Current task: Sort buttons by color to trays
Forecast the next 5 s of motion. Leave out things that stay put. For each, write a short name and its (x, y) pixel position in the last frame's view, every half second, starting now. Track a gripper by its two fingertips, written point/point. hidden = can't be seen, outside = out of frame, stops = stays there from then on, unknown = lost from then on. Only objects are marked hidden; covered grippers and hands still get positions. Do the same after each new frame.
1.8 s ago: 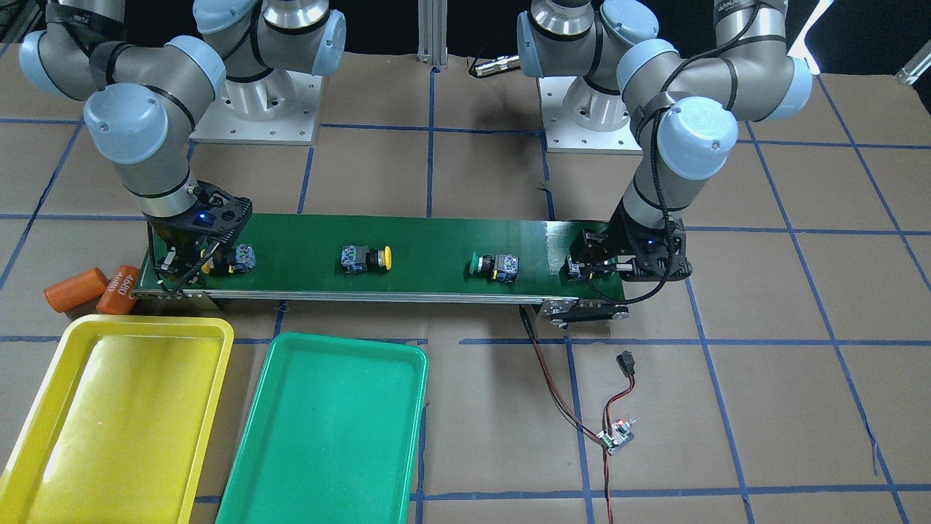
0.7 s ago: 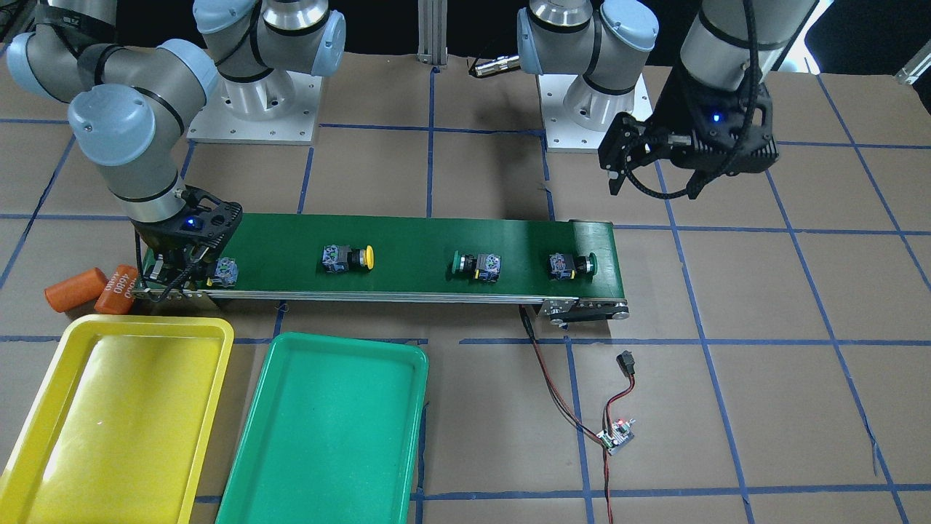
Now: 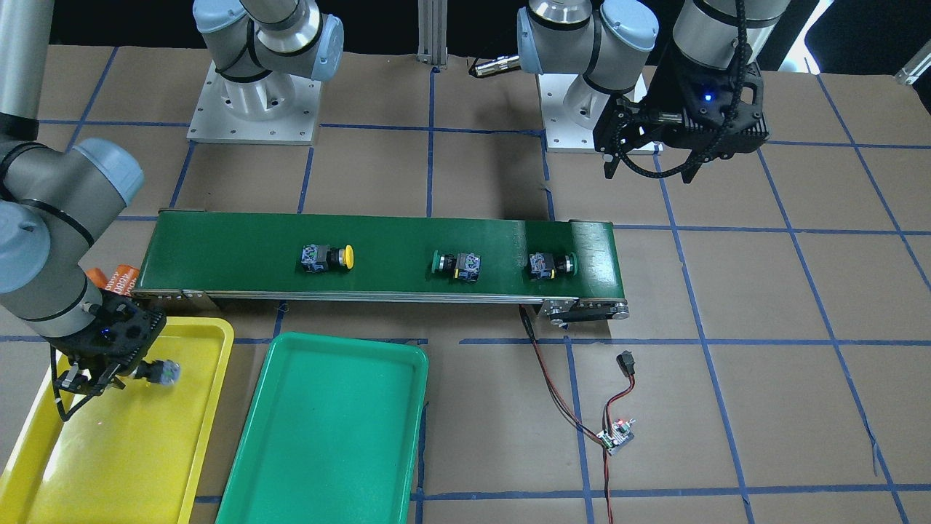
yellow push button: (154, 371) (149, 370) (145, 368) (141, 367) (141, 367) (141, 367) (141, 367) (141, 367) (140, 367) (135, 367) (131, 367)
yellow push button: (327, 258) (317, 258) (306, 258) (295, 258) (286, 258) (276, 258) (267, 259) (259, 261) (246, 272) (224, 300) (203, 328)
green push button: (457, 266) (446, 266) (435, 265) (425, 265) (414, 265) (403, 265) (392, 264) (381, 264) (370, 263) (357, 263) (345, 263)
green push button: (553, 265) (542, 265) (531, 265) (521, 265) (511, 265) (501, 265) (489, 265) (477, 265) (466, 265) (454, 265) (442, 265)
robot's right gripper: (138, 355)/(121, 378) (149, 334)/(125, 370) (191, 282)/(172, 317) (237, 239)/(220, 283) (240, 242)/(222, 288) (245, 245)/(227, 290) (251, 240)/(235, 281) (247, 253)/(239, 272) (234, 264)/(225, 284) (187, 309)/(175, 331) (177, 324)/(160, 353)

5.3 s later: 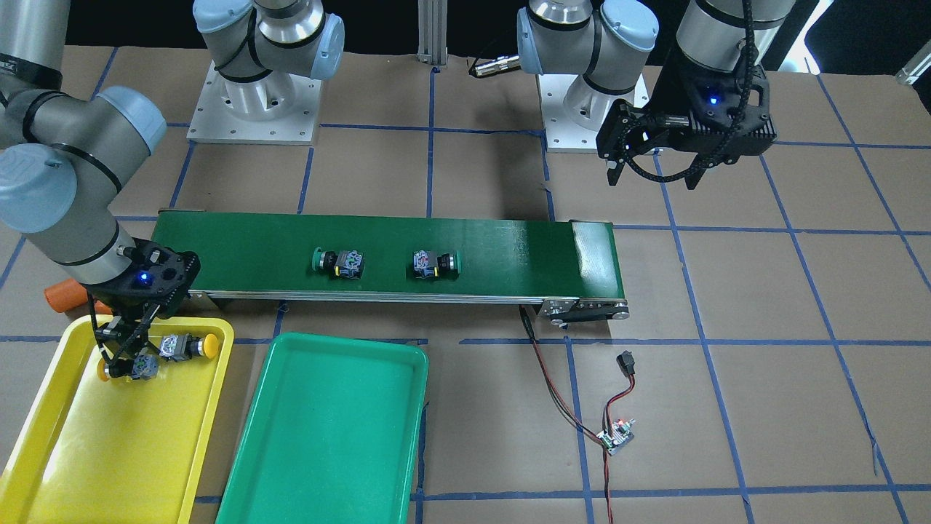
green push button: (337, 263) (327, 263) (319, 262) (307, 262) (294, 262) (283, 262) (272, 262) (261, 262) (252, 262) (244, 262) (254, 327)
green push button: (435, 265) (424, 264) (417, 263) (405, 263) (393, 263) (383, 263) (372, 263) (362, 262) (351, 262) (342, 262) (330, 261)
robot's right gripper: (183, 303)/(154, 352) (206, 264)/(181, 312) (233, 238)/(213, 283) (240, 232)/(221, 276) (241, 233)/(222, 278) (241, 233)/(223, 278) (242, 234)/(224, 278) (243, 234)/(224, 278) (242, 238)/(227, 276) (240, 252)/(233, 268) (253, 280)/(246, 297)

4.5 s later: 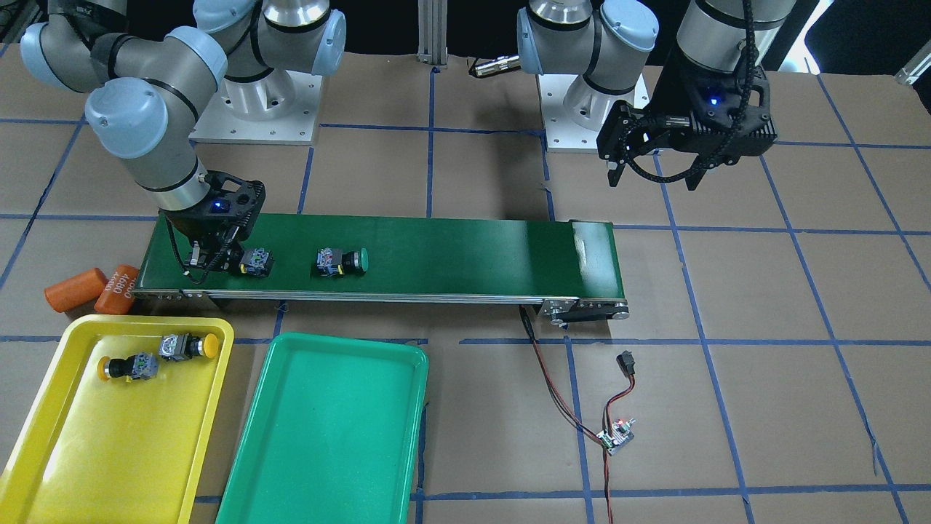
green push button: (244, 262) (254, 328) (264, 391) (272, 430) (281, 464) (289, 495) stops
green push button: (342, 262) (330, 261) (317, 261) (306, 261) (295, 261) (284, 260) (274, 259) (266, 264) (283, 291) (299, 318) (323, 370)
robot's right gripper: (240, 252)/(233, 268) (253, 281)/(246, 297) (249, 377)/(240, 397) (254, 395)/(242, 428) (258, 352)/(239, 412) (235, 278)/(219, 331) (242, 224)/(229, 270) (253, 228)/(241, 270) (261, 242)/(254, 268) (274, 269)/(268, 288) (316, 350)/(313, 375)

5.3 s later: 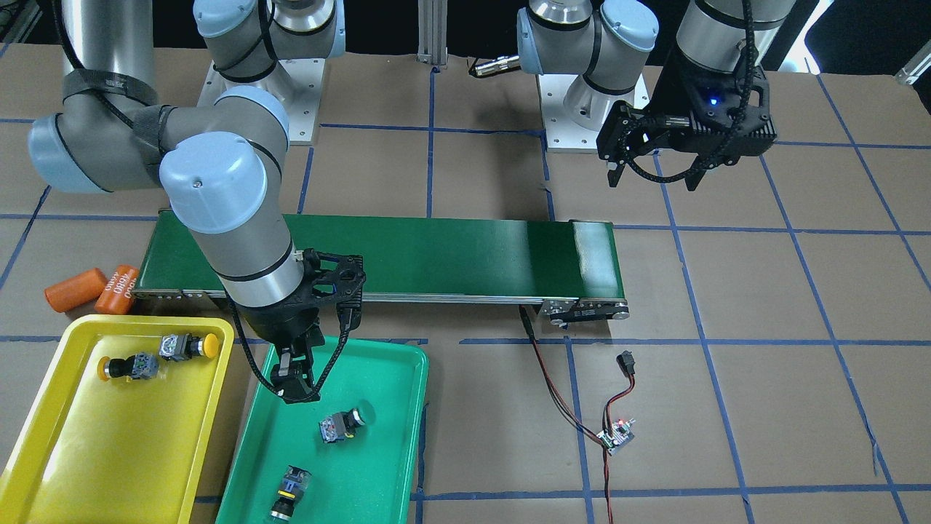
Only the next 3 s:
robot's right gripper: (317, 340)/(311, 393) (302, 276)/(288, 335) (276, 142)/(259, 196) (277, 132)/(253, 186) (292, 126)/(228, 165) (295, 114)/(217, 122) (284, 122)/(209, 117)

